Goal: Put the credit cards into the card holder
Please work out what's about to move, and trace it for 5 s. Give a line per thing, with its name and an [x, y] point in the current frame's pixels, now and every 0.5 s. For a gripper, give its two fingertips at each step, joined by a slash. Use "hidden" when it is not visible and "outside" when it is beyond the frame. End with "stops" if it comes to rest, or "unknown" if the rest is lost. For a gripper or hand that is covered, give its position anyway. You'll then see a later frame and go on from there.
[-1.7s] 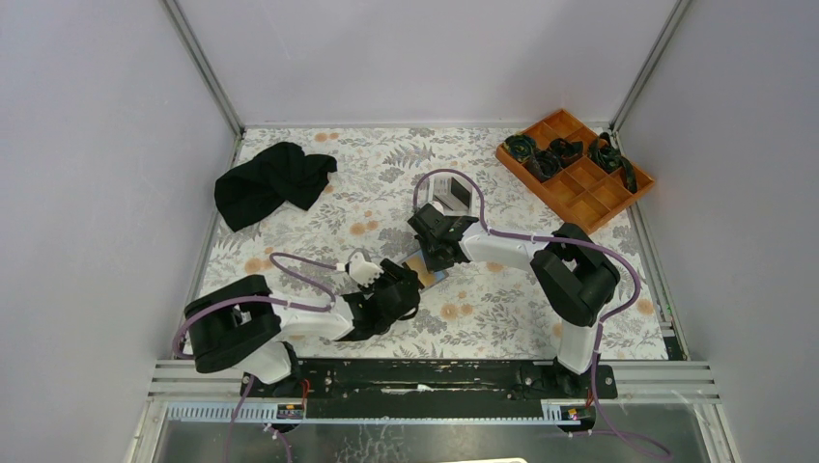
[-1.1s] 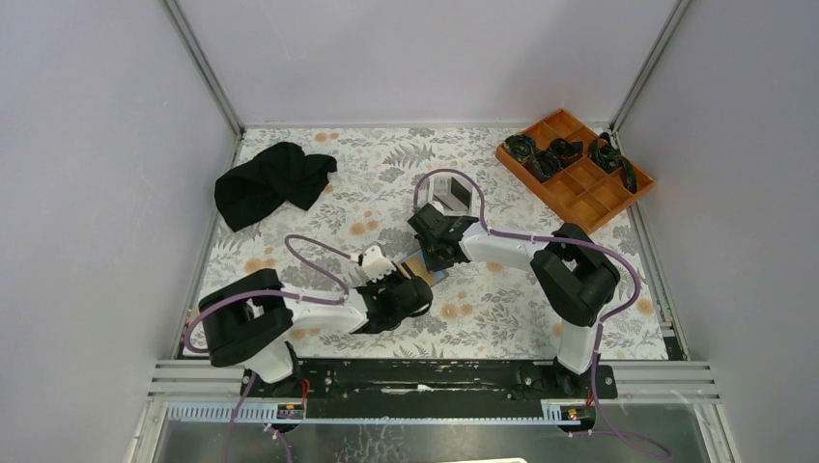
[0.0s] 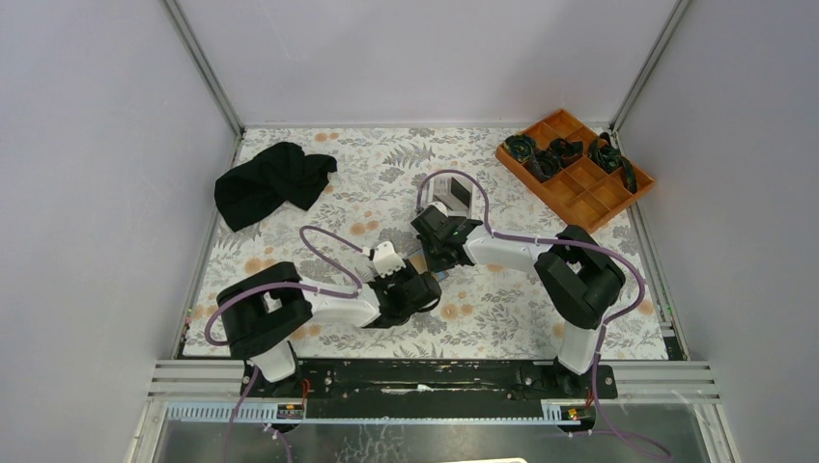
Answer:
robot's left gripper: [410, 278]/[410, 278] [411, 274]/[411, 274] [411, 273]/[411, 273] [412, 274]/[412, 274] [414, 271]/[414, 271] [417, 269]/[417, 269] [409, 272]/[409, 272] [385, 280]/[385, 280] [372, 295]/[372, 295] [361, 284]/[362, 284] [342, 266]/[364, 255]
robot's right gripper: [434, 267]/[434, 267] [436, 267]/[439, 266] [440, 258]/[442, 258] [442, 259]/[443, 259] [442, 258]/[442, 258] [442, 258]/[443, 258] [441, 258]/[442, 258] [441, 260]/[442, 260] [436, 269]/[438, 269] [435, 258]/[446, 255] [423, 200]/[445, 196]

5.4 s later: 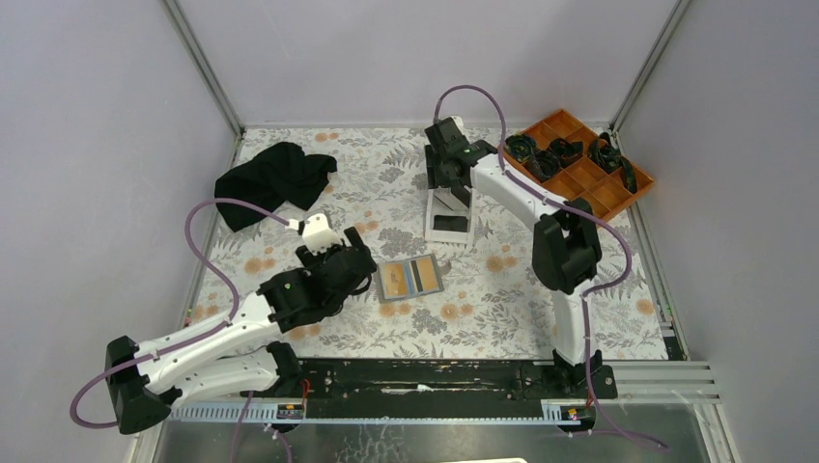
black credit card: [461, 193] [461, 193] [461, 193] [459, 193] [457, 193] [455, 193] [454, 189] [461, 190] [464, 205] [452, 253] [443, 272]
robot's left gripper: [337, 258]/[366, 248] [338, 253]/[369, 245] [337, 251]/[369, 242] [337, 251]/[369, 242] [336, 251]/[368, 242] [339, 249]/[371, 240] [341, 248]/[373, 239] [351, 243]/[384, 235] [377, 226]/[409, 224] [415, 244]/[438, 251] [434, 257]/[446, 266]
robot's right gripper: [437, 182]/[457, 180] [443, 184]/[462, 183] [442, 187]/[458, 188] [442, 187]/[452, 188] [443, 187]/[450, 188] [443, 184]/[449, 185] [447, 177]/[449, 178] [466, 180]/[466, 180] [473, 200]/[473, 200] [464, 256]/[464, 256] [455, 263]/[455, 263]

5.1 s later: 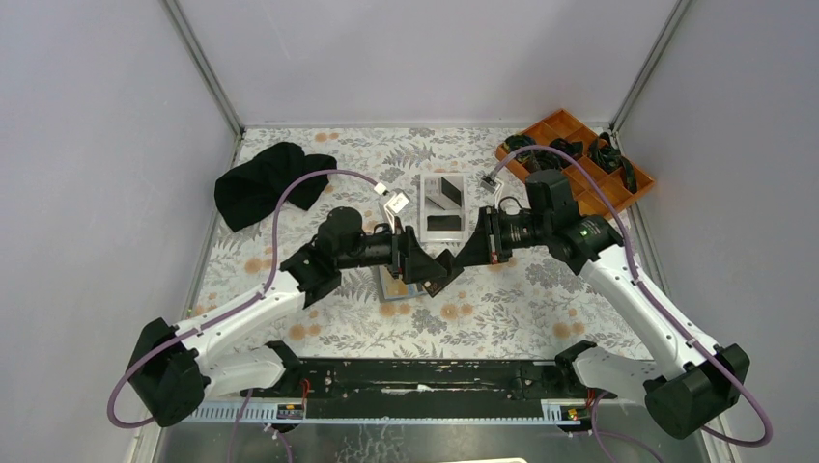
black credit card: [442, 272] [437, 274] [428, 269] [420, 255] [423, 251] [425, 252] [428, 251] [431, 250] [440, 253] [445, 266] [444, 268]
robot's left gripper: [436, 260]/[447, 269] [437, 269]/[437, 269] [421, 263]/[421, 263] [418, 251]/[418, 251] [421, 247]/[421, 247] [422, 249]/[422, 249] [425, 249]/[425, 249] [409, 260]/[412, 250] [393, 275]/[398, 270] [387, 284]/[391, 281] [384, 290]/[388, 288]
robot's right gripper: [453, 262]/[453, 262] [448, 261]/[449, 261] [451, 247]/[462, 246] [444, 253]/[454, 255] [437, 246]/[444, 248] [433, 247]/[439, 250] [433, 249]/[433, 249] [432, 253]/[432, 253] [444, 251]/[444, 251] [448, 264]/[448, 264] [447, 266]/[447, 266]

